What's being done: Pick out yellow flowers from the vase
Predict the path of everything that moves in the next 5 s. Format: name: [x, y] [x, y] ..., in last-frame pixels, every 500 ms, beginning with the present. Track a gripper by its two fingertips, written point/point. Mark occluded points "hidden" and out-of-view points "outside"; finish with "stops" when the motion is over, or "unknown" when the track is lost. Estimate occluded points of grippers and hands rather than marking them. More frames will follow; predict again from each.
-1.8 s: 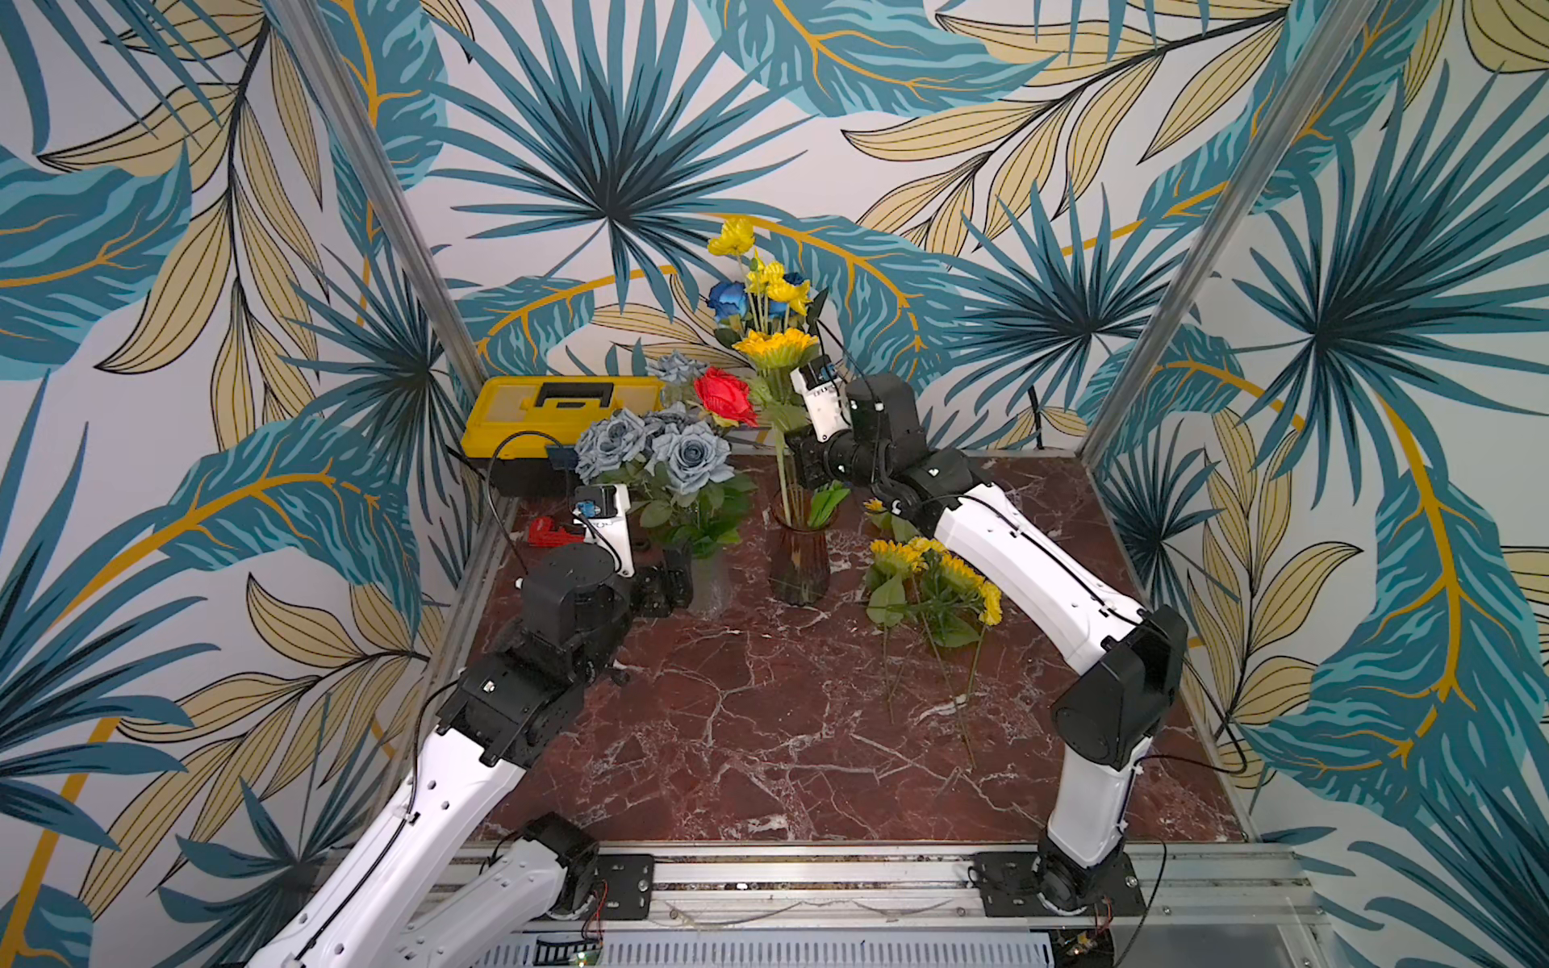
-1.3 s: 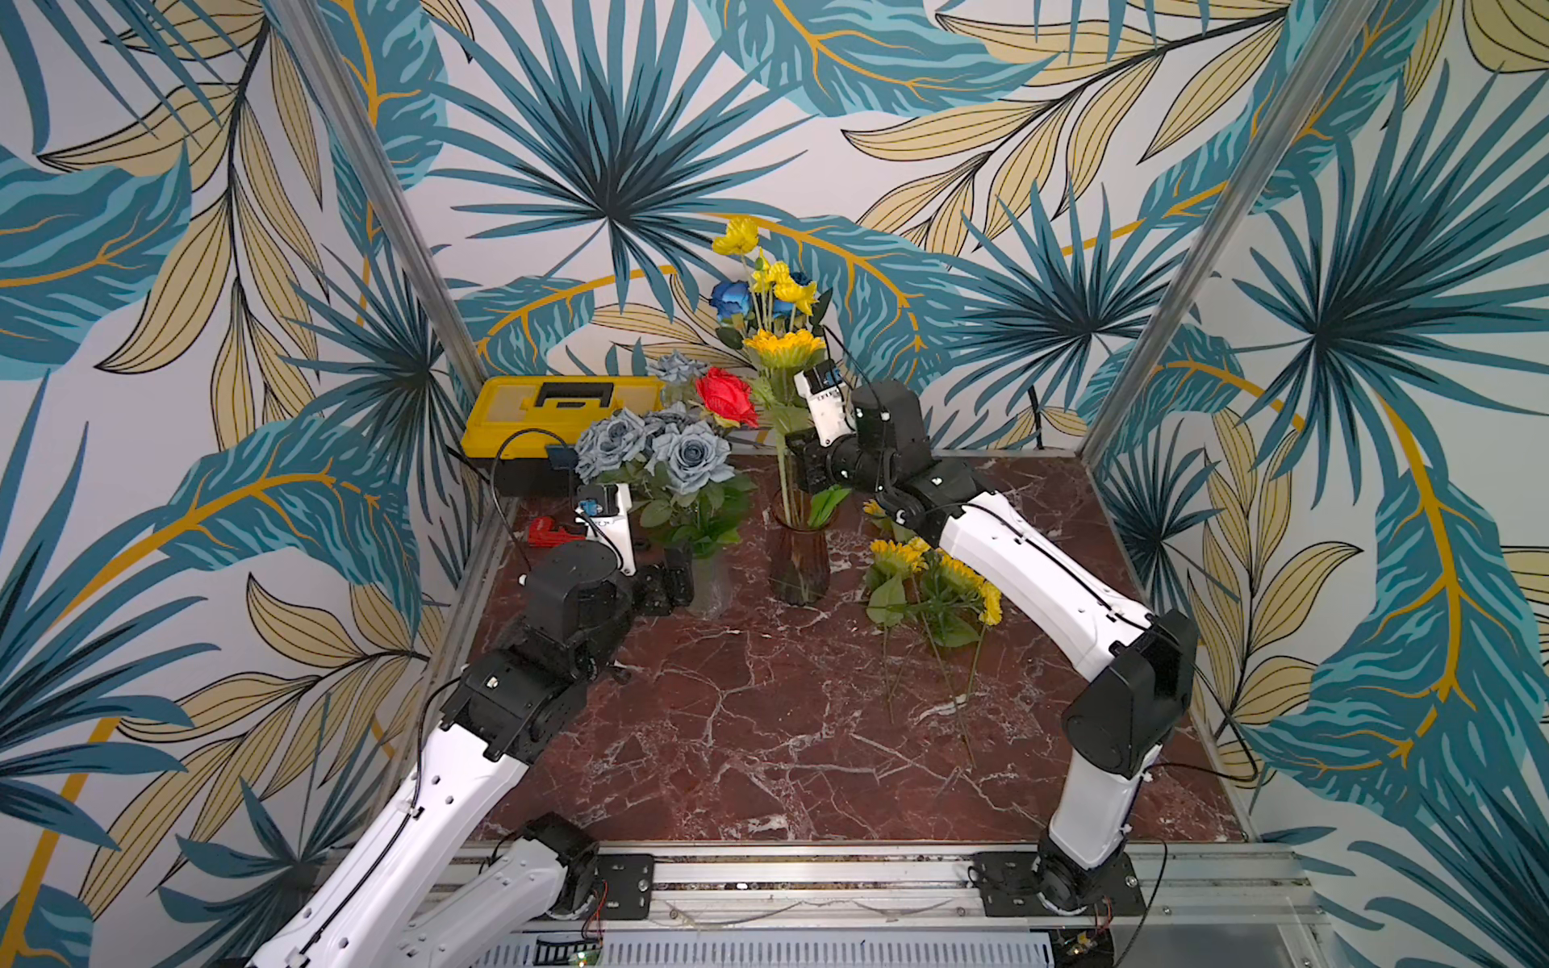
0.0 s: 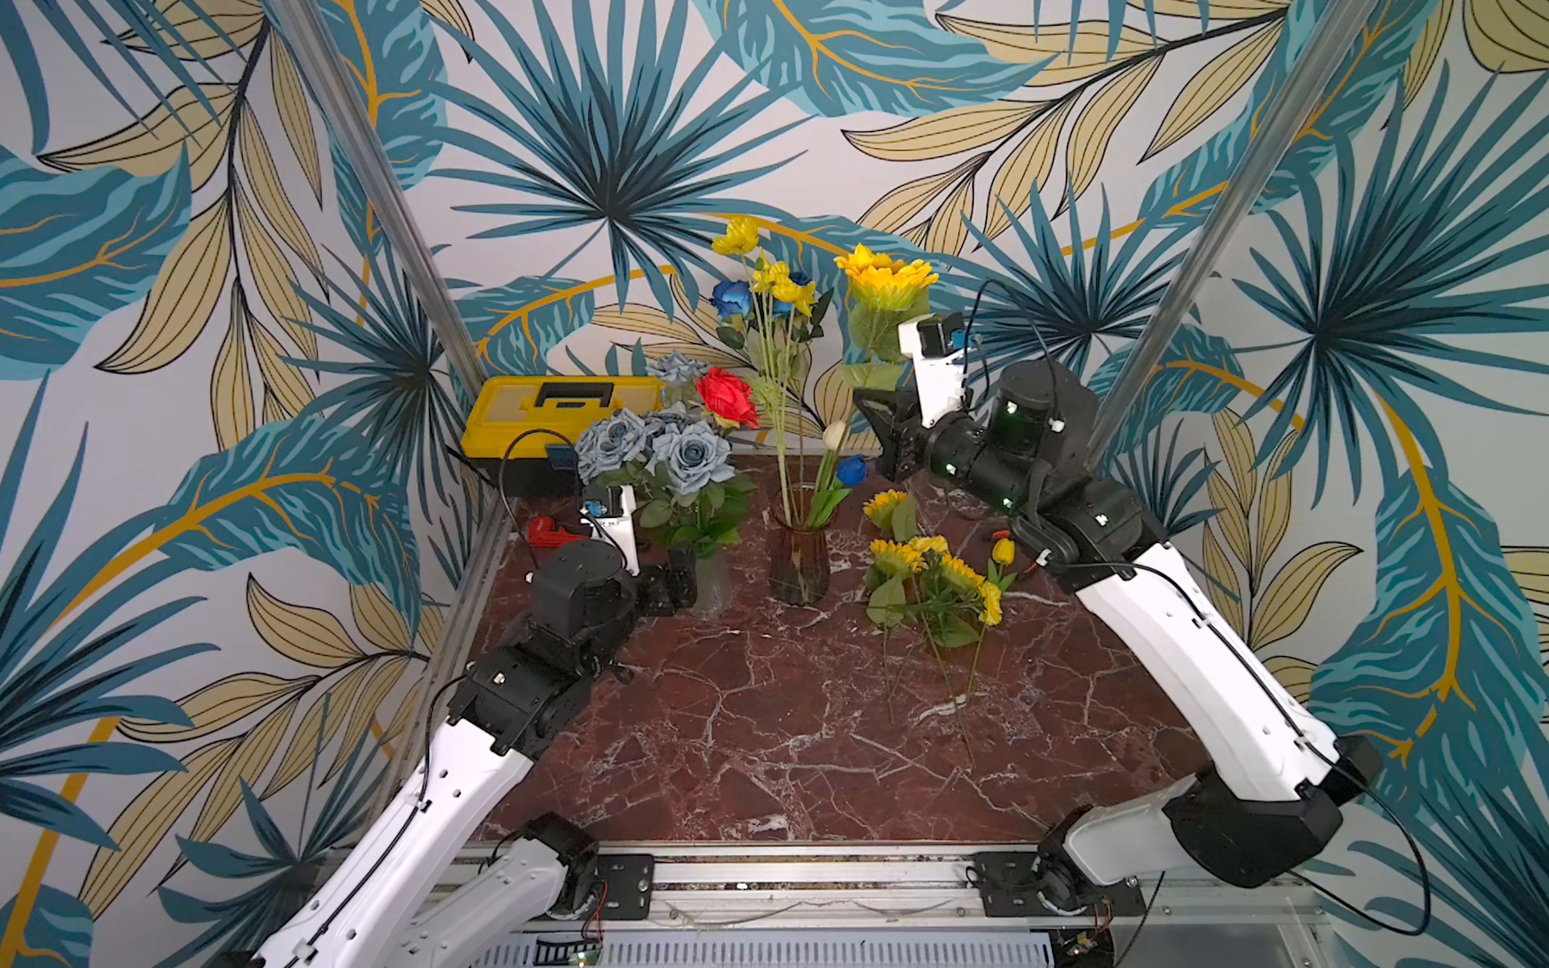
yellow sunflower: [879, 356] [993, 339] [1108, 324] [1043, 393] [978, 462] [935, 520] [920, 562] [925, 581] [925, 581] [922, 588] [922, 595]
right gripper: [852, 397]/[859, 390] [943, 386]/[952, 379] [1036, 378]/[1046, 370] [1001, 423]/[1009, 416] [967, 469]/[973, 461] [942, 513]/[947, 505] [930, 544]/[935, 537] [934, 559]/[939, 552] [934, 559]/[939, 552] [934, 564]/[939, 544] [932, 554]/[939, 520]

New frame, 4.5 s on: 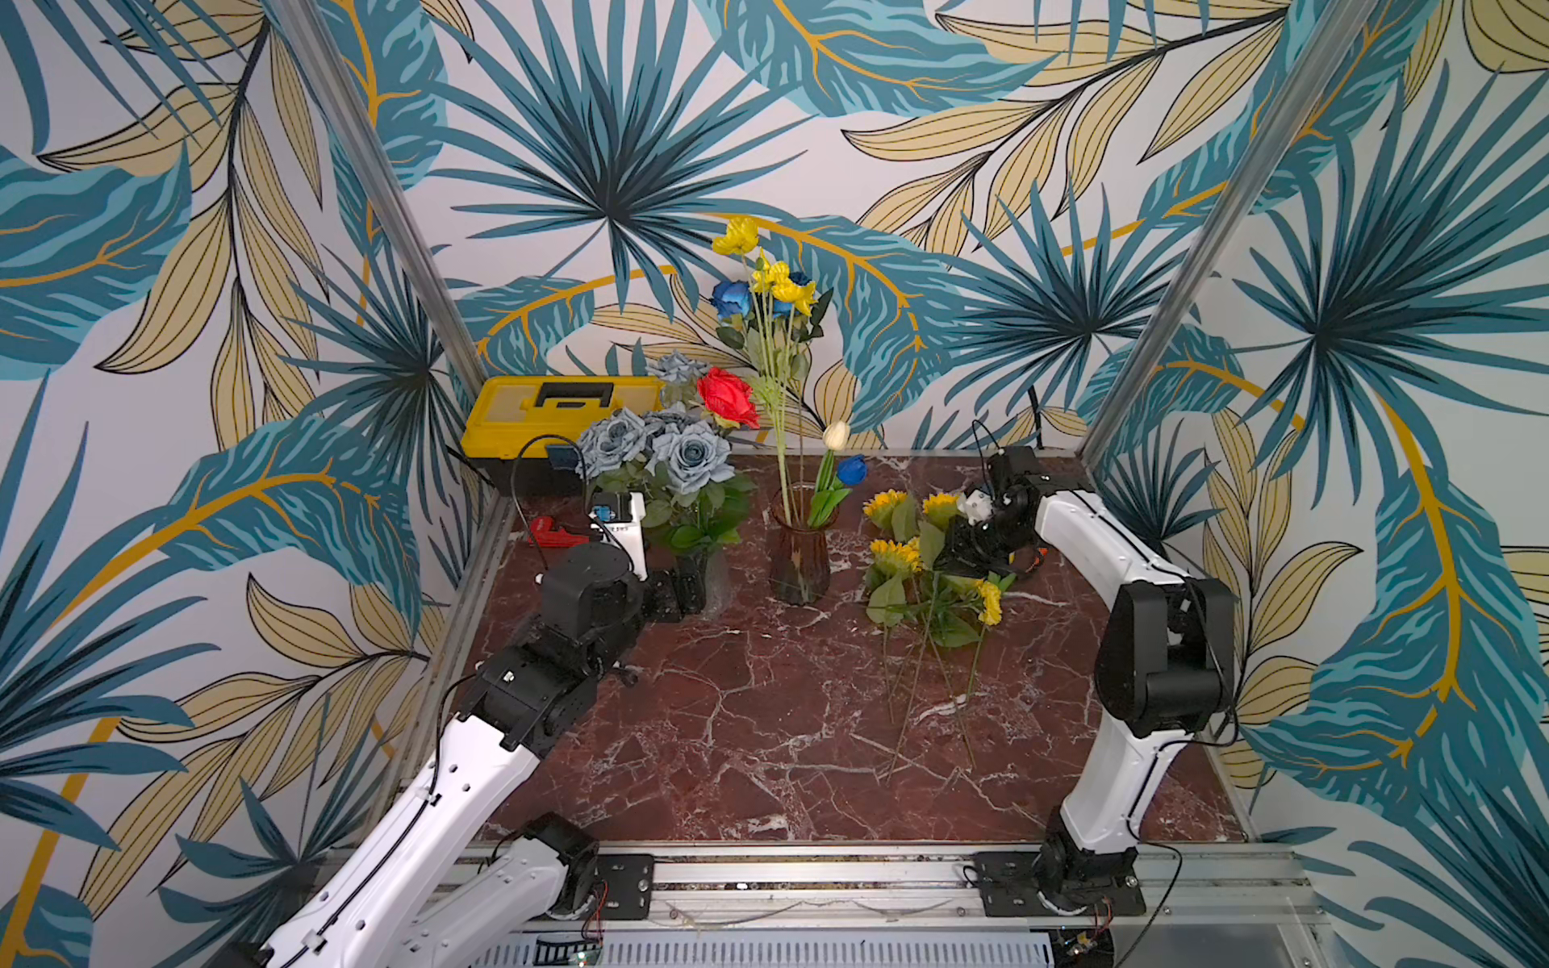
long-stemmed yellow poppy spray: [772, 370] [772, 370] [772, 370] [772, 370] [772, 370] [772, 370] [772, 370] [780, 370] [791, 359] [813, 332] [857, 290]
left gripper: [695, 564]/[704, 603] [695, 564]/[704, 603] [668, 557]/[680, 595] [609, 561]/[626, 600] stops
right gripper: [934, 564]/[939, 544] [932, 554]/[939, 520] [922, 525]/[939, 489] [859, 482]/[878, 455] [813, 462]/[836, 437] [769, 444]/[795, 420] [764, 442]/[789, 422] [769, 439]/[781, 429] [777, 434]/[785, 427] [789, 414]/[796, 407] [813, 390]/[821, 382]

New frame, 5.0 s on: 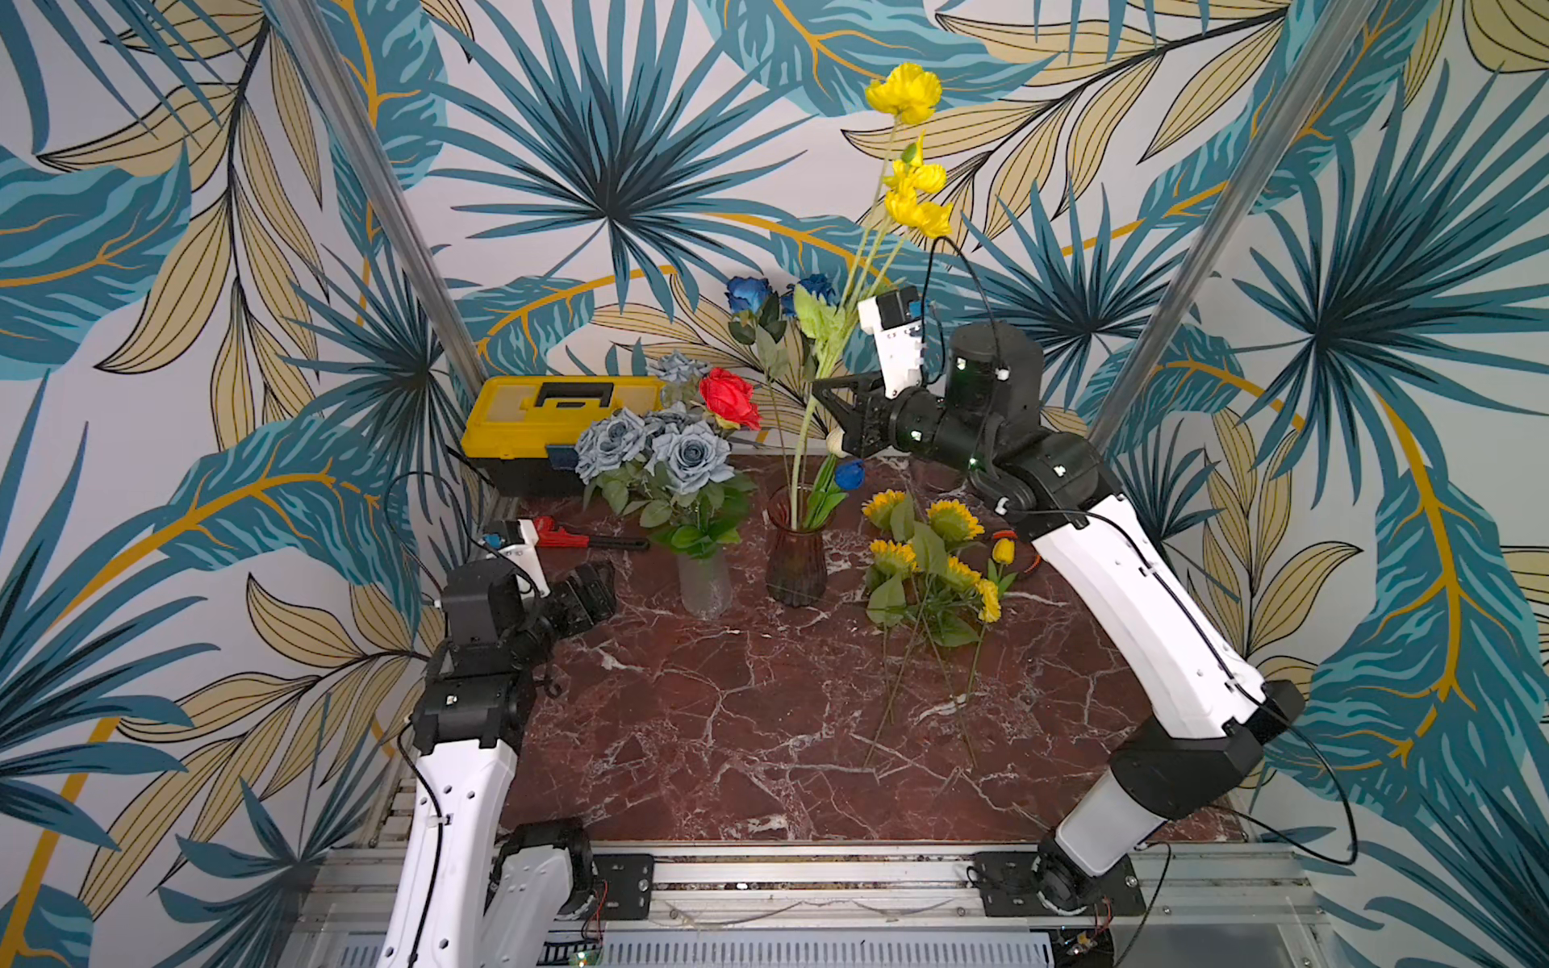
long-stemmed yellow poppy spray: [857, 290] [971, 268] [991, 362] [924, 525] [911, 546] [898, 567] [886, 576] stops
left gripper: [600, 564]/[617, 603] [600, 564]/[617, 603] [600, 564]/[617, 603] [600, 564]/[617, 603] [601, 564]/[617, 603] [602, 564]/[617, 603] [603, 564]/[617, 603] [603, 564]/[617, 603] [605, 564]/[620, 603] [595, 583]/[615, 622] [566, 590]/[590, 622]
right gripper: [813, 390]/[821, 382] [888, 395]/[895, 386] [931, 451]/[938, 441] [906, 532]/[913, 525] [898, 542]/[905, 535] [889, 553]/[896, 545] [883, 554]/[905, 532] [898, 520]/[927, 486] [992, 595]/[997, 559] [997, 651]/[1012, 627] [985, 632]/[1002, 607]

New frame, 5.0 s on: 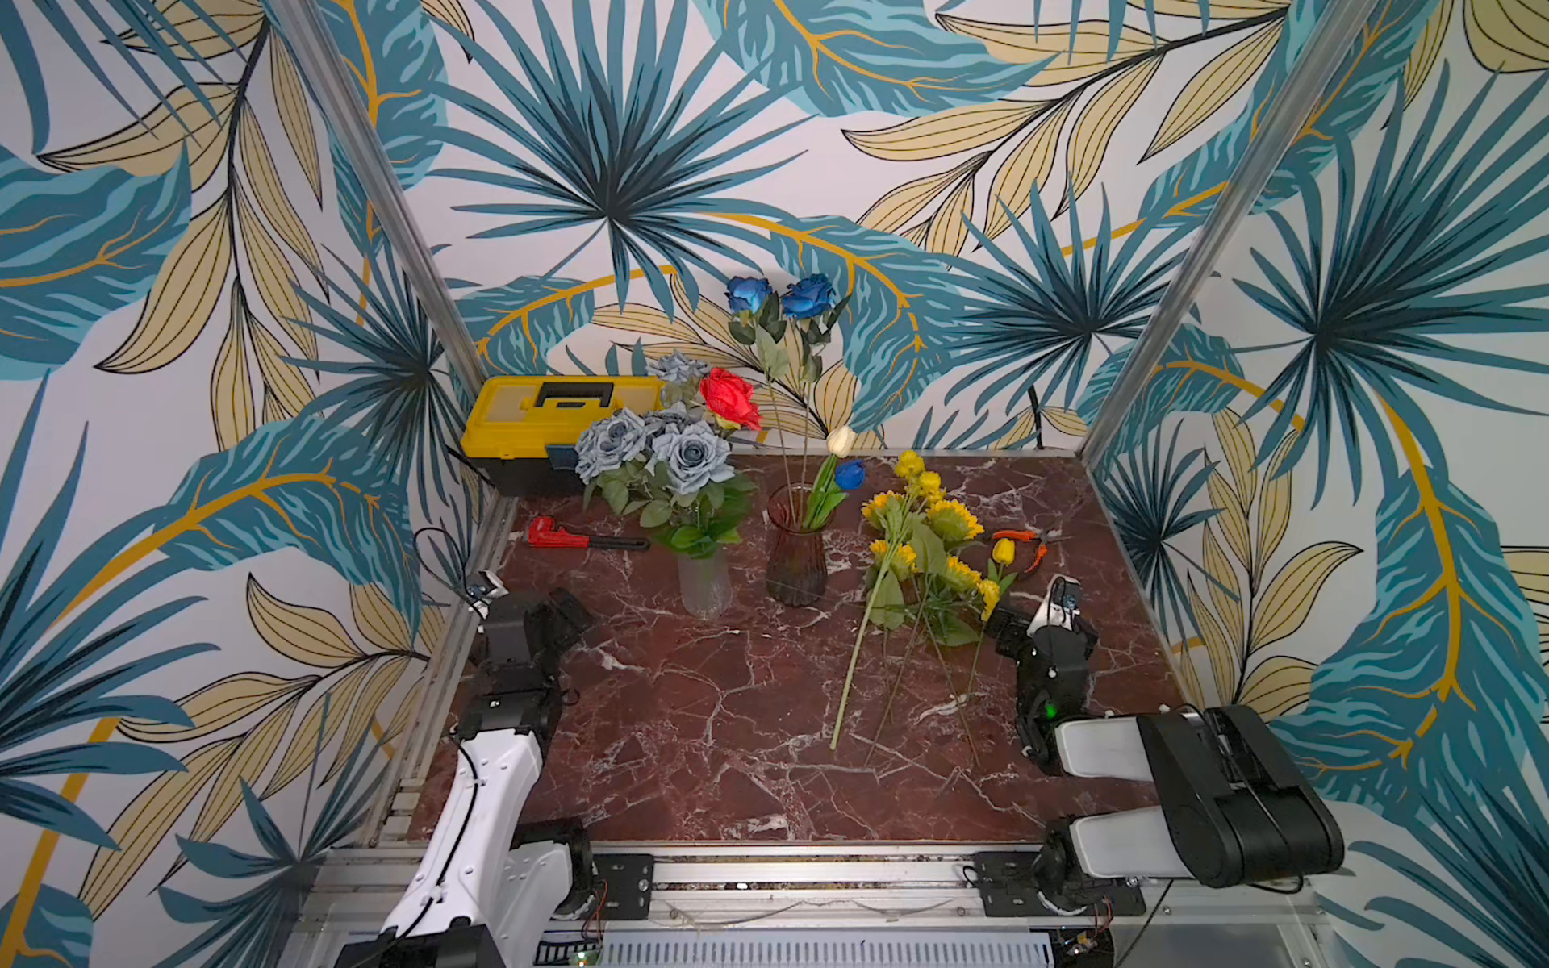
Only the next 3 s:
left gripper: [566, 590]/[590, 622] [566, 595]/[590, 627] [606, 584]/[620, 620] [631, 575]/[639, 615] [646, 578]/[648, 621] stops
right gripper: [985, 632]/[1002, 607] [966, 610]/[973, 578] stops

